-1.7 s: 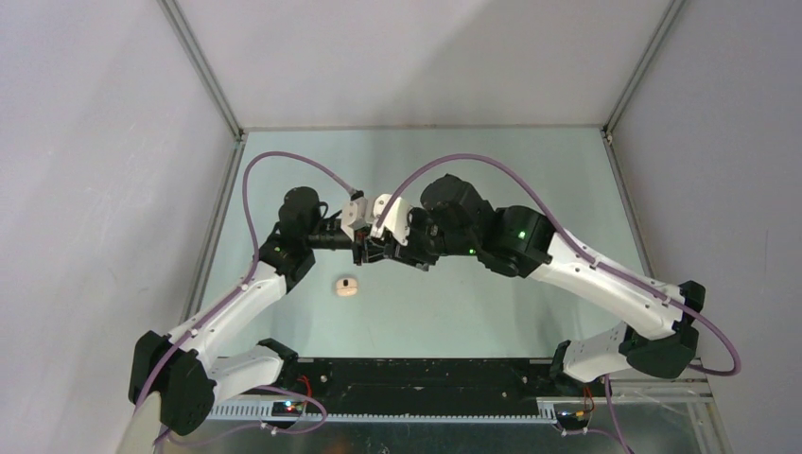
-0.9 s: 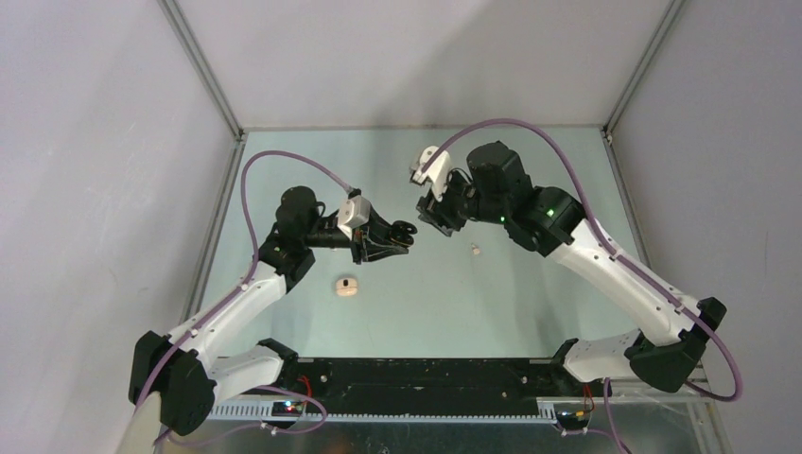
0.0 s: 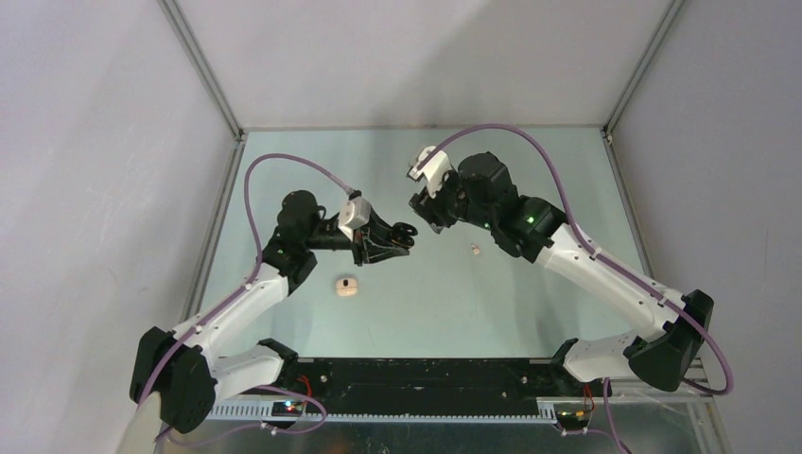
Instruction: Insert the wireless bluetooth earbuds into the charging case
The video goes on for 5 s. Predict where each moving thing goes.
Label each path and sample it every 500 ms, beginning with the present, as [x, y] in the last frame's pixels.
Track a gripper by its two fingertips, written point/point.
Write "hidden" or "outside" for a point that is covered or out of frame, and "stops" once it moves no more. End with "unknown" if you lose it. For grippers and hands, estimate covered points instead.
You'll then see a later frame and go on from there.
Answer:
black charging case: [403, 235] [405, 235] [404, 227] [404, 210] [411, 206] [426, 219] [432, 222] stops
robot's left gripper: [410, 242]/[410, 251] [410, 243]/[410, 252] [411, 246]/[411, 255] [409, 222]/[411, 229] [413, 209]/[417, 212] [433, 226]/[437, 225] [432, 227]/[445, 223] [433, 226]/[453, 220] [413, 228]/[435, 227] [347, 158]/[381, 177] [255, 198]/[298, 209]
robot's right gripper: [415, 210]/[430, 188] [412, 215]/[426, 193] [416, 251]/[421, 218] [451, 200]/[479, 168] [469, 184]/[501, 158] [472, 182]/[505, 157] [469, 183]/[502, 158] [469, 184]/[502, 159] [471, 183]/[504, 158] [471, 185]/[503, 159] [499, 199]/[532, 175]

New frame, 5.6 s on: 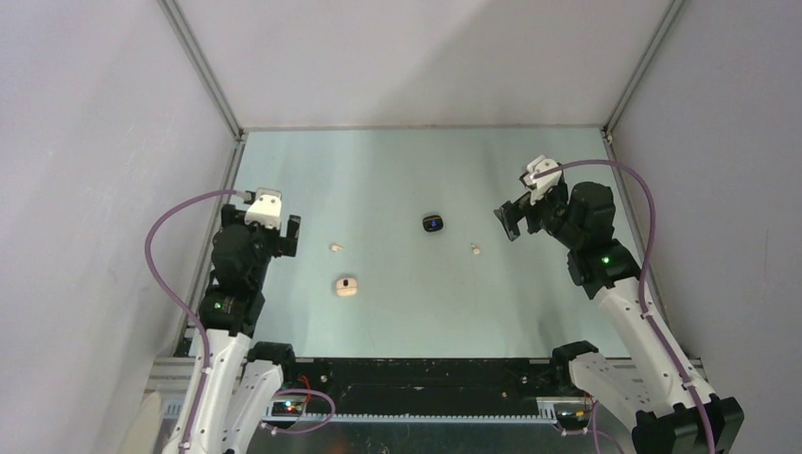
robot's left gripper: [246, 216]/[289, 222] [244, 214]/[286, 220] [231, 214]/[275, 216] [231, 218]/[274, 219] [228, 218]/[271, 220] [224, 224]/[267, 224] stops
robot's right gripper: [496, 209]/[528, 184] [487, 212]/[517, 188] [482, 218]/[510, 192] [475, 222]/[501, 196] [468, 227]/[493, 199] [402, 238]/[413, 205] [357, 280]/[365, 250] [350, 317]/[357, 291] [347, 323]/[357, 298] [346, 314]/[359, 290] [348, 291]/[364, 272]

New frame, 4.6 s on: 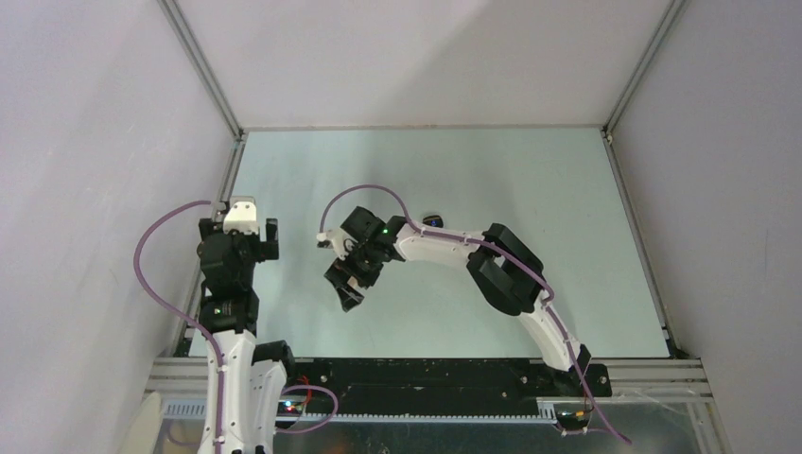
robot's right gripper: [346, 308]/[360, 285] [348, 287]/[365, 269] [331, 318]/[340, 296] [340, 320]/[352, 298] [345, 303]/[359, 284] [340, 288]/[355, 271] [342, 296]/[362, 285] [333, 285]/[351, 279] [333, 281]/[351, 275] [332, 282]/[348, 274] [331, 285]/[341, 280]

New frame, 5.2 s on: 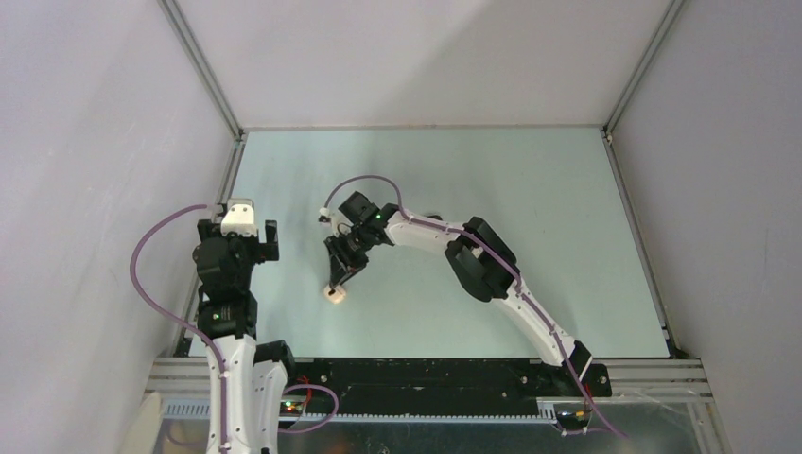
pale pink charging case: [335, 293] [330, 319] [326, 341] [326, 341] hidden hidden [332, 343] [377, 297] hidden [381, 270] [381, 270]
robot's left gripper: [227, 228]/[269, 228] [231, 228]/[272, 229] [228, 229]/[271, 230] [237, 232]/[278, 236] [239, 235]/[280, 239] stops
robot's right gripper: [333, 287]/[338, 285] [344, 289]/[344, 289] [354, 310]/[357, 284] [358, 353]/[341, 322] [343, 352]/[322, 322] [342, 353]/[327, 334] [336, 346]/[328, 333] [386, 300]/[380, 285] [395, 286]/[389, 257] [397, 259]/[398, 226] [405, 267]/[404, 235]

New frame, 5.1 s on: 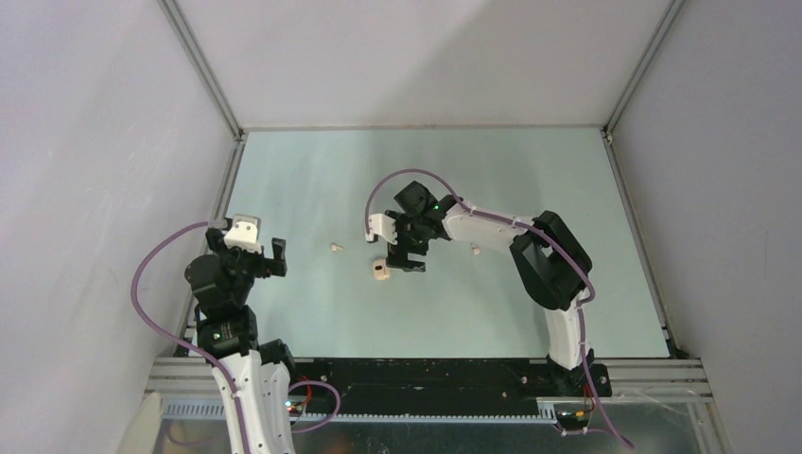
robot's left gripper: [243, 234]/[284, 240] [243, 234]/[283, 240] [243, 234]/[284, 241] [244, 234]/[285, 241] [266, 235]/[301, 247] [343, 220]/[356, 242] [385, 251]/[381, 266] [391, 260]/[387, 271] [391, 265]/[389, 271] stops
robot's right gripper: [405, 270]/[404, 238] [393, 285]/[389, 254] [388, 287]/[384, 259] [387, 281]/[384, 264] [393, 270]/[390, 252] [410, 255]/[409, 235] [407, 257]/[405, 236] [400, 256]/[398, 236] [398, 261]/[396, 240] [397, 263]/[395, 243] [403, 272]/[400, 233]

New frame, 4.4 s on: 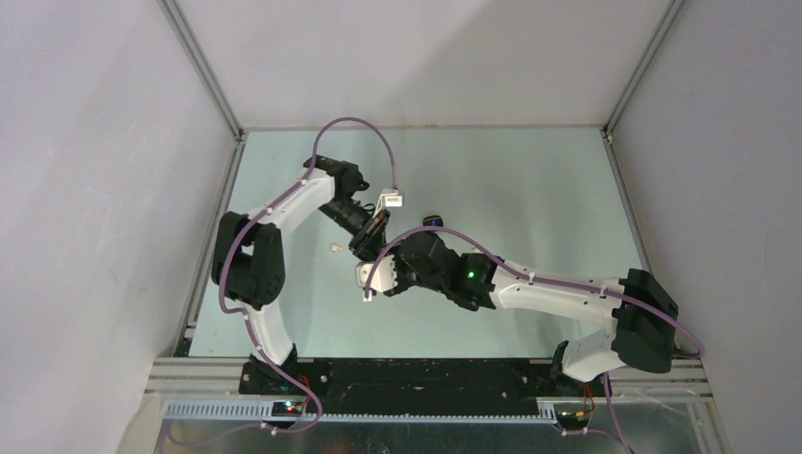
pale pink charging case: hidden hidden [385, 229] [384, 230] [390, 236] [392, 245] stops
robot's left gripper: [390, 267]/[389, 271] [394, 271]/[392, 275] [388, 255]/[388, 260] [384, 230]/[386, 239] [396, 246]/[397, 254] [399, 253]/[399, 263] [398, 256]/[398, 265] stops
robot's right gripper: [397, 263]/[395, 243] [400, 273]/[396, 234] [428, 251]/[433, 205] [433, 225]/[442, 186] [403, 261]/[403, 220] [401, 249]/[409, 210] [406, 239]/[418, 200] [434, 211]/[452, 174] [480, 218]/[501, 203] [483, 249]/[498, 249] [472, 250]/[484, 252]

